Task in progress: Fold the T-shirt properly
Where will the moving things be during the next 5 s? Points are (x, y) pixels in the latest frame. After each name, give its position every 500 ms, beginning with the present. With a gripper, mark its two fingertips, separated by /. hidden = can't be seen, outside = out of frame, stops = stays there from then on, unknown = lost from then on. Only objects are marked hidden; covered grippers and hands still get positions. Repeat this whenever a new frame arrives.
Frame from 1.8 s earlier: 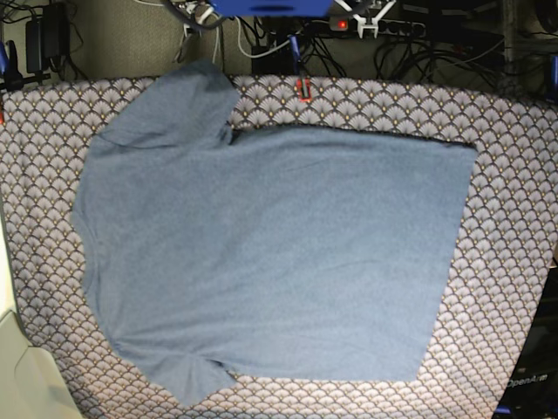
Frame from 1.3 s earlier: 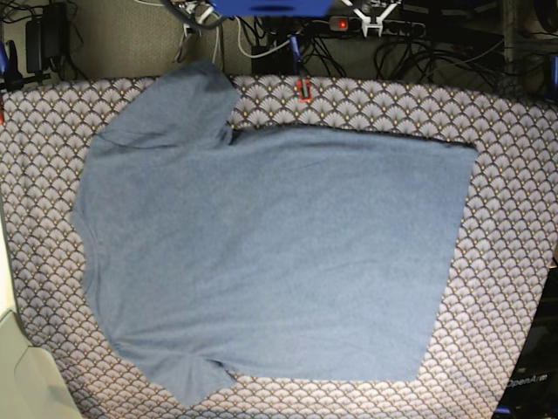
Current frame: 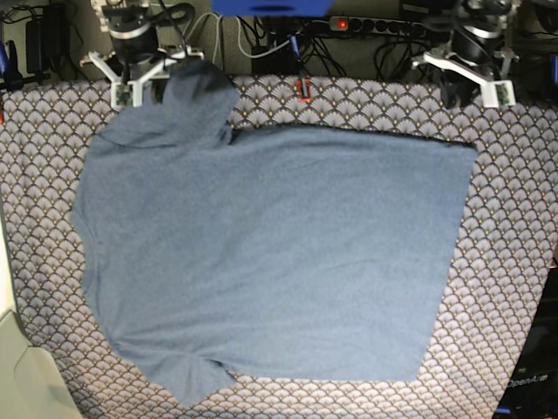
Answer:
blue T-shirt: (261, 246) (261, 246) (261, 246) (261, 247) (261, 247) (261, 247) (260, 247) (258, 252) (254, 274) (253, 290) (254, 296)
robot's left gripper: (456, 104)/(444, 105) (489, 134)/(474, 141) (486, 132)/(470, 139) (483, 124)/(469, 132) (479, 138)/(466, 147) (471, 148)/(460, 159) (463, 158)/(462, 159) (463, 175)/(463, 175) (461, 230)/(460, 232) (451, 270)/(450, 271) (443, 299)/(442, 300)
robot's right gripper: (162, 100)/(146, 101) (133, 124)/(111, 120) (147, 113)/(127, 110) (177, 108)/(163, 107) (175, 107)/(173, 106) (174, 109)/(172, 109) (172, 109)/(170, 109) (149, 130)/(147, 130) (130, 212)/(128, 213) (141, 272)/(140, 272) (147, 281)/(145, 281)

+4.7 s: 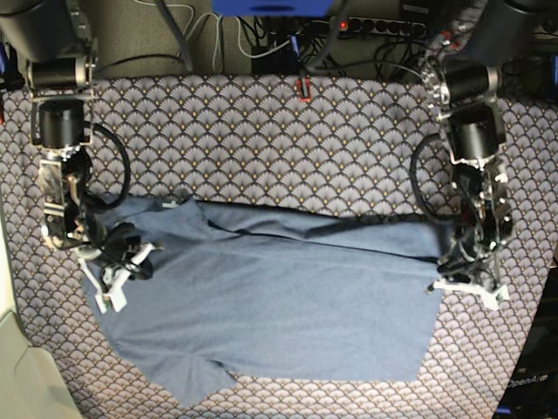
robot's left gripper: (449, 285)/(448, 286) (452, 298)/(451, 299) (444, 308)/(442, 309) (448, 307)/(441, 310) (471, 300)/(433, 317) (470, 293)/(431, 310) (471, 261)/(431, 274) (470, 252)/(431, 264) (468, 241)/(430, 254) (466, 241)/(428, 255) (441, 248)/(432, 251)
robot's right gripper: (151, 273)/(149, 274) (152, 291)/(150, 292) (148, 306)/(146, 307) (143, 301)/(141, 302) (140, 303)/(139, 303) (149, 297)/(130, 300) (109, 249)/(89, 251) (106, 218)/(86, 221) (100, 217)/(80, 219) (93, 221)/(89, 221) (95, 220)/(91, 221)

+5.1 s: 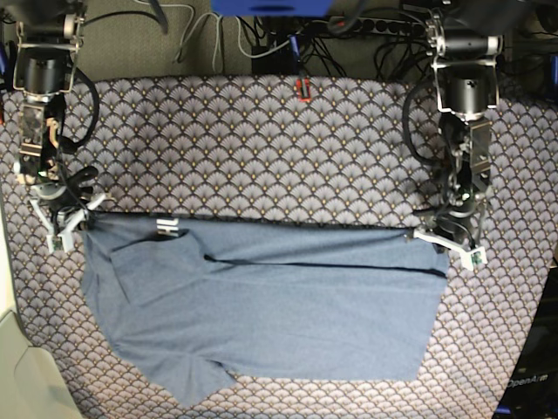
blue T-shirt: (255, 300) (259, 286) (268, 249) (273, 221) (275, 210) stops
robot's left gripper: (437, 248)/(435, 249) (456, 241)/(453, 241) (469, 201)/(466, 202) (480, 154)/(478, 155) (479, 137)/(477, 138) (479, 133)/(476, 134) (489, 131)/(467, 136) (526, 151)/(503, 159) (516, 258)/(494, 270) (474, 284)/(453, 293) (473, 280)/(452, 289)
robot's right gripper: (95, 220)/(91, 221) (101, 195)/(97, 196) (96, 149)/(93, 150) (98, 127)/(95, 128) (99, 121)/(96, 123) (99, 120)/(96, 121) (104, 116)/(84, 124) (73, 132)/(51, 138) (99, 240)/(77, 247) (133, 289)/(114, 293) (136, 269)/(117, 273)

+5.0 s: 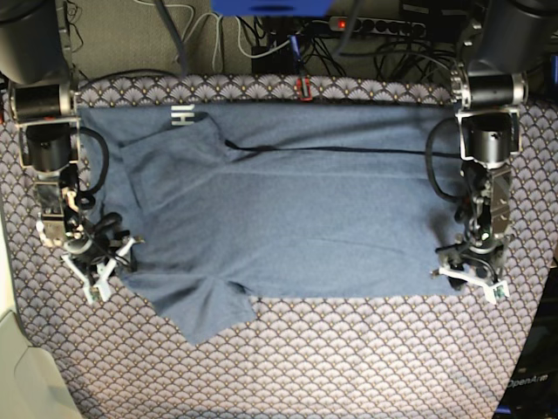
blue T-shirt: (276, 206) (276, 206) (276, 206) (276, 206) (276, 206) (276, 206) (276, 205) (274, 189) (273, 175) (274, 164) (274, 158)
robot's left gripper: (473, 280)/(452, 289) (473, 280)/(452, 289) (482, 274)/(462, 284) (474, 288)/(452, 295) (473, 271)/(452, 278) (468, 269)/(455, 274) (462, 270)/(460, 270) (470, 250)/(468, 251) (476, 225)/(474, 226) (487, 203)/(485, 203) (485, 188)/(484, 188)
robot's right gripper: (136, 269)/(117, 273) (140, 270)/(131, 272) (138, 271)/(136, 272) (139, 270)/(137, 270) (141, 270)/(139, 270) (141, 270)/(139, 270) (137, 264)/(135, 265) (117, 254)/(115, 254) (106, 216)/(104, 217) (105, 181)/(103, 182) (107, 157)/(105, 159)

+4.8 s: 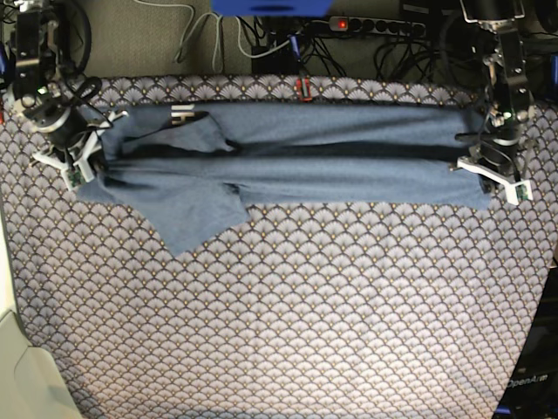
robot's left gripper: (486, 191)/(484, 191) (485, 179)/(483, 179) (494, 171)/(473, 177) (497, 162)/(467, 169) (491, 159)/(461, 167) (491, 160)/(461, 168) (484, 161)/(454, 170) stops
robot's right gripper: (106, 170)/(104, 171) (108, 154)/(105, 156) (112, 144)/(99, 150) (76, 155)/(56, 163) (144, 218)/(124, 231) (170, 236)/(152, 247) (171, 234)/(154, 244) (188, 229)/(171, 239) (176, 223)/(175, 224) (148, 188)/(146, 189) (141, 152)/(139, 154)

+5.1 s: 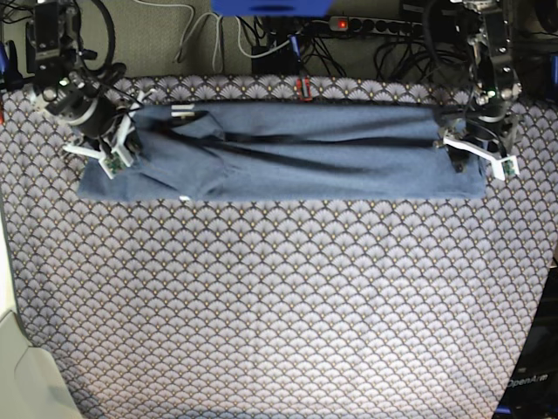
blue T-shirt: (279, 152) (279, 153) (264, 154) (233, 153) (229, 152) stops
robot's left gripper: (485, 161)/(455, 170) (471, 164)/(461, 167) (420, 195)/(415, 195) (292, 179)/(287, 179) (277, 173)/(259, 170) (282, 192)/(258, 187) (351, 162)/(347, 162) (352, 163)/(348, 163) (355, 167)/(351, 166) (355, 167)/(351, 167) (353, 176)/(349, 176)
robot's right gripper: (140, 148)/(138, 149) (145, 149)/(143, 150) (145, 149)/(143, 150) (144, 149)/(142, 150) (145, 147)/(143, 149) (144, 148)/(142, 149) (148, 143)/(127, 157) (91, 169)/(67, 181) (109, 149)/(86, 159) (112, 155)/(91, 164) (101, 177)/(98, 178)

